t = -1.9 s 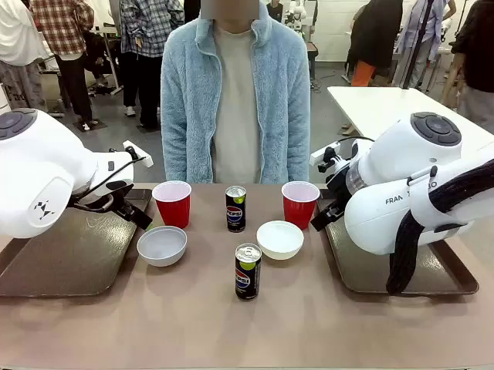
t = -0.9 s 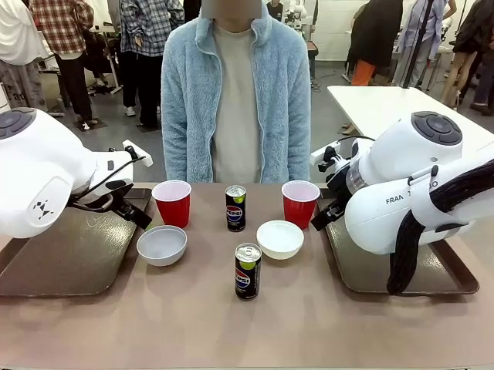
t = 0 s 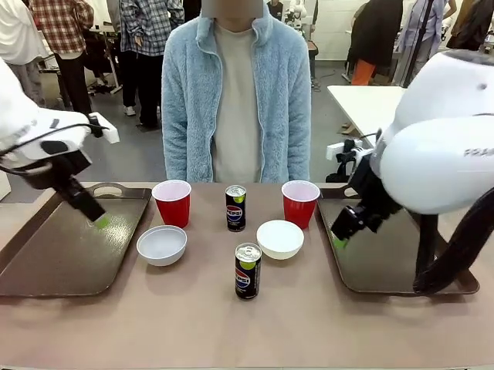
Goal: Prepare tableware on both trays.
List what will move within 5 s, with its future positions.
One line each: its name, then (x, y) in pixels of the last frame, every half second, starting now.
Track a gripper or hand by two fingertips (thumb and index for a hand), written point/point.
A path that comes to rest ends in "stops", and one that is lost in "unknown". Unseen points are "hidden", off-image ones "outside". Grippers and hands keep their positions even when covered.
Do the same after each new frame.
red plastic cup: (172, 203) (172, 203) (172, 203) (172, 203) (172, 203) (172, 203) (172, 203) (172, 203) (201, 158) (161, 166) (121, 173)
hand on the left: outside outside outside outside outside outside (185, 174)/(155, 183) (186, 190)/(154, 204) (215, 153)/(184, 171) (177, 160)/(149, 172) (139, 167)/(115, 173)
robot's left gripper: (101, 228)/(79, 207) (89, 235)/(66, 214) (73, 224)/(67, 221) (5, 193)/(0, 211) outside stops
robot's right gripper: (374, 233)/(341, 247) (386, 243)/(350, 255) (401, 235)/(377, 225) (468, 257)/(464, 227) (487, 264)/(479, 233) (487, 263)/(478, 232) (488, 263)/(479, 232) (488, 263)/(479, 232) (487, 262)/(477, 232) (401, 243)/(365, 226) (333, 247)/(293, 241)

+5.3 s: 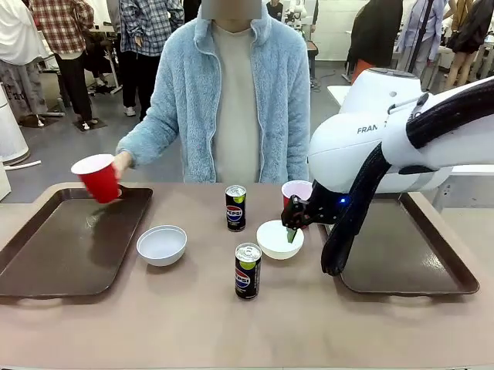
red plastic cup: (97, 178) (84, 185) (71, 191) stops
red plastic cup: (300, 204) (300, 204) (300, 204) (300, 204) (300, 204) (300, 204) (300, 204) (299, 205) (334, 203) (396, 199) (412, 207)
white bowl: (280, 240) (280, 240) (280, 240) (279, 237) (277, 233) (275, 230) (315, 214) (359, 199) (388, 200) (398, 210) (410, 216)
hand on the right: outside outside outside outside outside outside outside (286, 183)/(310, 189) (322, 185)/(343, 186) (375, 186)/(408, 177) (387, 178)/(409, 171)
robot's right gripper: (332, 245)/(292, 239) (332, 242)/(293, 239) (316, 231)/(280, 231) (292, 229)/(287, 228) (301, 234)/(291, 234) (297, 228)/(295, 228) (312, 197)/(311, 197) (385, 199)/(383, 199) (418, 199)/(417, 199) (425, 203)/(423, 203) (442, 212)/(440, 212)

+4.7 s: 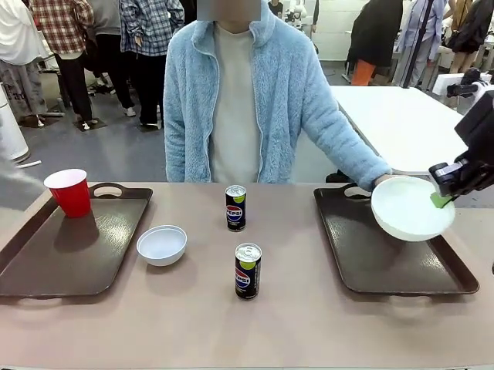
black Pepsi can: (235, 208) (235, 208) (235, 208) (235, 208) (235, 208) (235, 208) (235, 208) (235, 208) (235, 208) (233, 206) (231, 152)
white bowl: (413, 208) (408, 221) (378, 231) (375, 234) (371, 242) (370, 251) stops
hand on the left: outside outside outside outside outside outside outside (188, 163)/(184, 173) (234, 177)/(225, 197) (236, 190)/(232, 211) (232, 140)/(240, 163)
hand on the right: (379, 187)/(411, 181) (393, 171)/(408, 164) outside outside outside outside outside outside outside outside outside
robot's right gripper: (440, 202)/(438, 202) (437, 216)/(435, 216) (406, 230)/(404, 230) (398, 234)/(397, 234) (396, 241)/(395, 241) (408, 249)/(379, 247) (417, 236)/(380, 235) (429, 218)/(387, 217) (430, 221)/(387, 220) (429, 221)/(386, 218) (469, 200)/(437, 171)

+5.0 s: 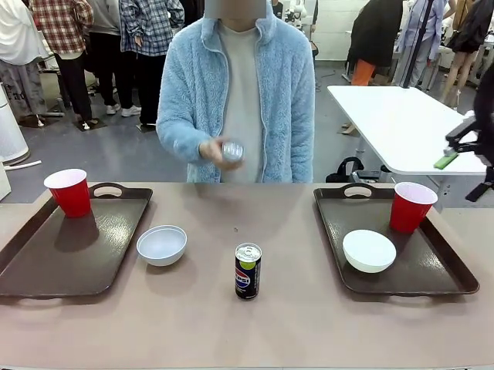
black Pepsi can: (231, 152) (236, 88) (236, 90) (222, 133) (146, 174) (71, 215) (56, 225) stops
hand on the left: (232, 140)/(240, 163) (225, 85)/(252, 95) (225, 87)/(252, 98) (225, 124)/(227, 136) (153, 169)/(139, 171) (81, 213)/(50, 206) (105, 175)/(87, 176) (177, 156)/(167, 160) outside outside outside
robot's left gripper: outside outside outside outside (23, 180)/outside (41, 213)/(4, 206) outside (8, 233)/outside (102, 228)/(63, 220) (143, 220)/(105, 218) (159, 230)/(123, 229)
robot's right gripper: (469, 200)/(437, 171) (489, 214)/(472, 181) (480, 196)/(475, 161) (480, 202)/(474, 167) stops

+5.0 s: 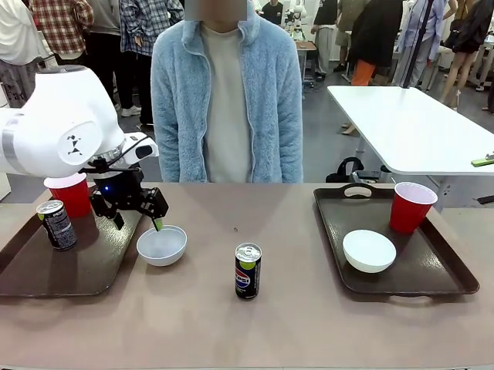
black Pepsi can: (248, 271) (248, 271) (248, 271) (248, 271) (247, 244) (251, 143) (285, 137) (324, 165) (358, 204) stops
pale grey bowl: (162, 245) (162, 245) (163, 245) (164, 246) (169, 245) (157, 245) (99, 238) (73, 233) (71, 232) (83, 243) (83, 253)
hand on the right: outside outside outside (233, 250)/(265, 271) (235, 236)/(249, 254) (245, 140)/(242, 156) (274, 130)/(280, 140) (312, 161)/(327, 163) (339, 202)/(362, 198) (311, 186)/(330, 183) outside
robot's left gripper: (159, 230)/(123, 229) (165, 239)/(131, 238) (160, 241)/(138, 240) (153, 243)/(145, 242) (150, 243)/(148, 242) (144, 242)/(143, 242) (76, 234)/(75, 234) (35, 223)/(34, 223) (50, 230)/(49, 230) (62, 240)/(61, 240) (75, 250)/(47, 247)

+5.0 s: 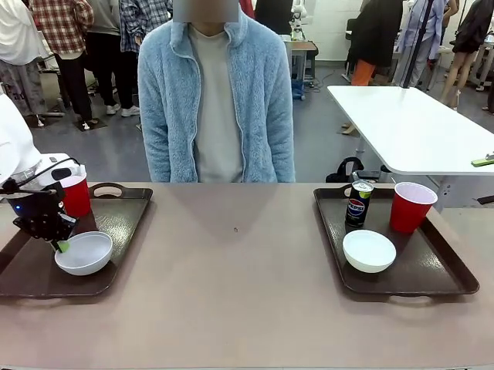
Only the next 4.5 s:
robot's left gripper: (75, 250)/(47, 247) (68, 249)/(41, 246) (45, 247)/(5, 241) (41, 238)/outside (42, 240)/(0, 234) (18, 204)/outside outside outside outside outside

